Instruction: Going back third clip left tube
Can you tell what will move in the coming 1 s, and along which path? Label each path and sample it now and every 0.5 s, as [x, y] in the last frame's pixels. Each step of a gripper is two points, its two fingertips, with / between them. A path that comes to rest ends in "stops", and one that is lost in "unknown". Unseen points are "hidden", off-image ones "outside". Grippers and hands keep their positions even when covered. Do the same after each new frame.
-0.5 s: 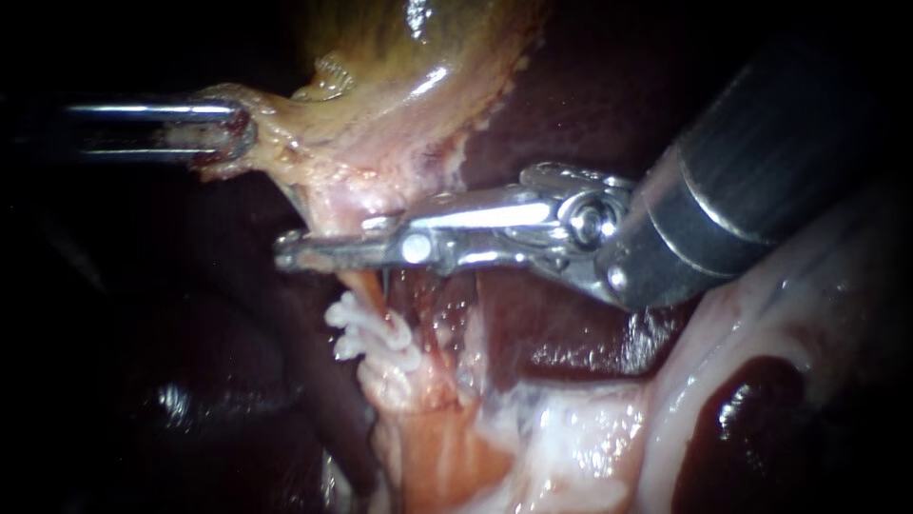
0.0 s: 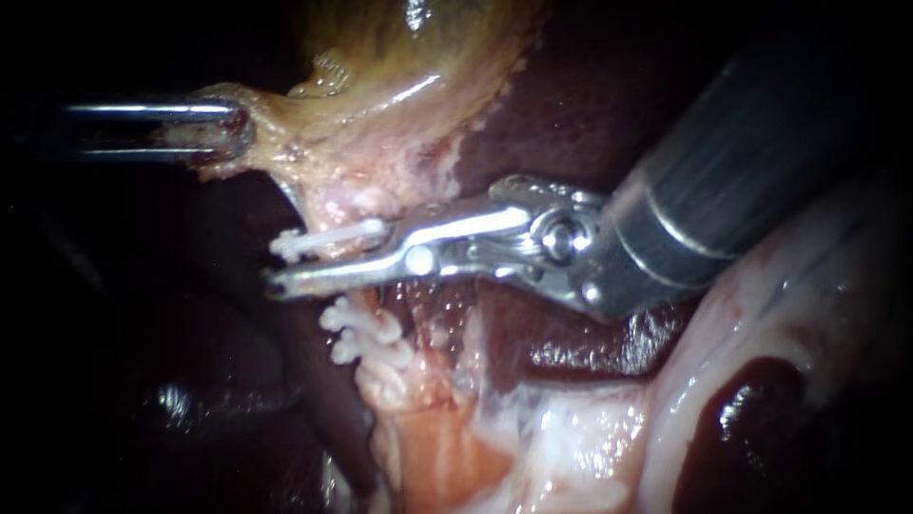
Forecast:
right gripper: [270, 274]/[272, 290] [387, 260]/[391, 336] [553, 247]/[556, 338]

